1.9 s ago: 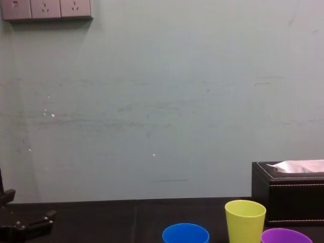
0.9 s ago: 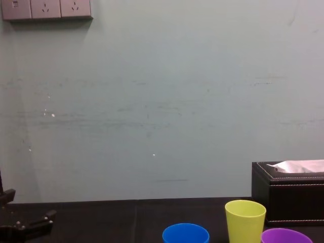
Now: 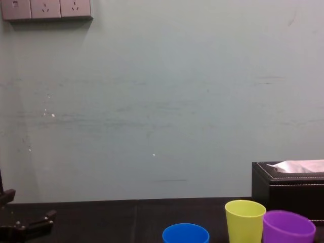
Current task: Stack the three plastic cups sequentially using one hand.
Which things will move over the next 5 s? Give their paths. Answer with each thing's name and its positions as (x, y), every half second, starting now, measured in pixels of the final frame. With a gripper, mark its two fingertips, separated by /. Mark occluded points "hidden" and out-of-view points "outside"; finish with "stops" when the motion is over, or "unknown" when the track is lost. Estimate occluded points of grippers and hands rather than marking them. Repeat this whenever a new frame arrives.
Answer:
purple plastic cup: (288, 231) (274, 193) (255, 174) (247, 173) (247, 178) (246, 183) (245, 186) (245, 197) (245, 216) stops
right gripper: outside (249, 196)/(268, 186) (234, 181)/(253, 173) (227, 180)/(245, 173) (227, 186)/(245, 178) (227, 190)/(245, 182) (225, 194)/(243, 185) (223, 196)/(243, 188) (221, 196)/(244, 188) (225, 211)/(254, 199) (230, 227)/(264, 212)

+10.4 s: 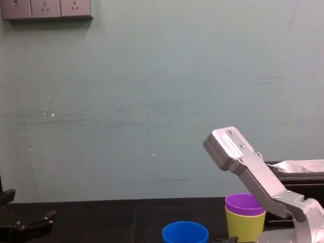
blue plastic cup: (185, 234) (185, 232) (192, 217) (205, 179) (221, 166) (237, 161) (247, 173) (249, 180) (249, 182) (247, 201) (246, 213)
right gripper: outside outside (174, 233)/(189, 226) (186, 188)/(203, 178) (203, 173)/(219, 165) (219, 166)/(235, 159) (229, 177)/(245, 169) (231, 184)/(247, 176) (231, 187)/(247, 179) (229, 188)/(252, 179) (239, 184)/(271, 174)

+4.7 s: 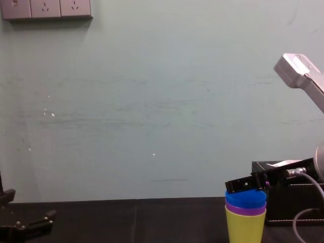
right gripper: (227, 188)/(254, 178) (248, 182)/(283, 171) (268, 175)/(311, 164) (284, 178)/(322, 172) stops

